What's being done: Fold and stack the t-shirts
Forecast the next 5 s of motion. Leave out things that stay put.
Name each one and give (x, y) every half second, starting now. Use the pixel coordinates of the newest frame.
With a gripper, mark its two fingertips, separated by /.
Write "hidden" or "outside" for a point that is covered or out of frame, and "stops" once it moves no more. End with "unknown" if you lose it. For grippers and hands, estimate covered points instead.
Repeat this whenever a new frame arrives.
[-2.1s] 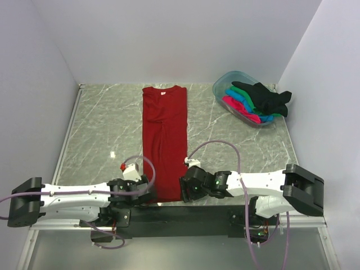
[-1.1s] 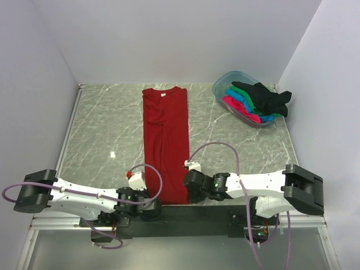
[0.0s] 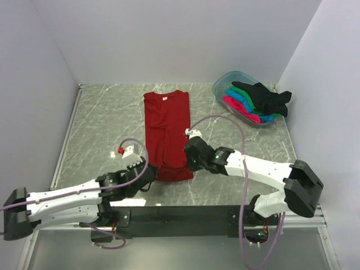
dark red t-shirt: (168, 137) (168, 133) (168, 129) (168, 128) (168, 128) (168, 128) (168, 128) (170, 135) (169, 141) stops
robot's left gripper: (156, 168)/(156, 168) (150, 150)/(150, 150) (151, 140)/(151, 140) (153, 137)/(153, 137) (142, 128)/(155, 124) (161, 149)/(171, 147) (166, 161)/(176, 159) (172, 169)/(181, 166) (161, 176)/(175, 173) (143, 182)/(157, 177) (143, 179)/(156, 173)
robot's right gripper: (188, 165)/(188, 165) (183, 146)/(183, 146) (182, 137)/(182, 137) (183, 135)/(183, 135) (181, 134)/(192, 131) (174, 138)/(182, 136) (171, 141)/(178, 140) (174, 136)/(182, 134) (190, 148)/(199, 146) (186, 168)/(196, 166) (190, 175)/(200, 173)

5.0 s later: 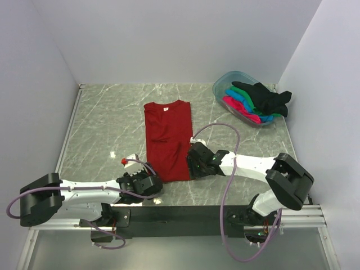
dark red t-shirt: (169, 142) (170, 143) (170, 144) (176, 157) (178, 167) (181, 177) (180, 169) (179, 167) (178, 164) (177, 161) (176, 156)
robot's left gripper: (143, 179)/(156, 173) (148, 177)/(154, 174) (155, 176)/(155, 176) (161, 192)/(161, 192) (168, 210)/(168, 210) (169, 215)/(169, 215) (168, 191)/(168, 191) (161, 168)/(161, 168) (158, 162)/(158, 162) (156, 157)/(156, 157) (157, 152)/(157, 152)
robot's right gripper: (190, 176)/(200, 173) (186, 177)/(195, 175) (188, 179)/(188, 179) (198, 190)/(198, 190) (206, 207)/(206, 207) (208, 208)/(208, 208) (206, 180)/(206, 180) (200, 162)/(200, 162) (195, 153)/(195, 153) (192, 148)/(192, 148) (193, 144)/(193, 144)

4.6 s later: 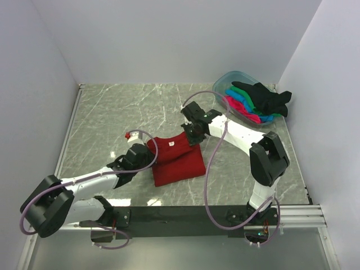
dark red t-shirt: (177, 160) (176, 155) (175, 150) (175, 147) (175, 147) (175, 147) (175, 147) (175, 147) stops
robot's left gripper: (156, 156)/(156, 156) (156, 150)/(156, 150) (155, 144)/(155, 144) (140, 127)/(153, 120) (158, 150)/(171, 147) (162, 156)/(175, 153) (156, 147)/(169, 144) (147, 154)/(160, 148) (148, 157)/(159, 151) (153, 152)/(162, 147) (161, 150)/(164, 149)
robot's right gripper: (191, 145)/(191, 145) (192, 142)/(192, 142) (191, 135)/(191, 135) (193, 122)/(201, 121) (173, 141)/(179, 140) (169, 136)/(175, 134) (175, 128)/(181, 126) (184, 156)/(190, 154) (182, 154)/(188, 153) stops

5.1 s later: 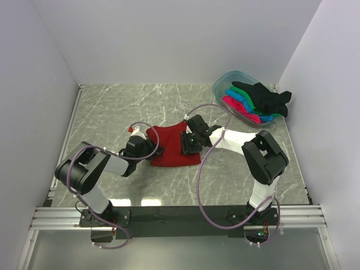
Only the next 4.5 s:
dark red t-shirt: (173, 145) (162, 138) (139, 129) (121, 120) (108, 115) (103, 112) (99, 110) stops
robot's left gripper: (163, 149)/(163, 149) (149, 138)/(149, 138) (124, 129)/(124, 129) (111, 117)/(111, 117) (94, 116)/(94, 116) (89, 113)/(89, 113) (72, 113)/(89, 110) (72, 80)/(93, 78) (128, 109)/(147, 107) (140, 125)/(159, 124)
robot's right gripper: (181, 154)/(188, 153) (186, 144)/(195, 143) (200, 124)/(209, 123) (203, 128)/(212, 127) (205, 127)/(213, 126) (206, 127)/(214, 127) (206, 128)/(214, 127) (205, 127)/(214, 126) (208, 127)/(217, 127) (211, 126)/(221, 126)

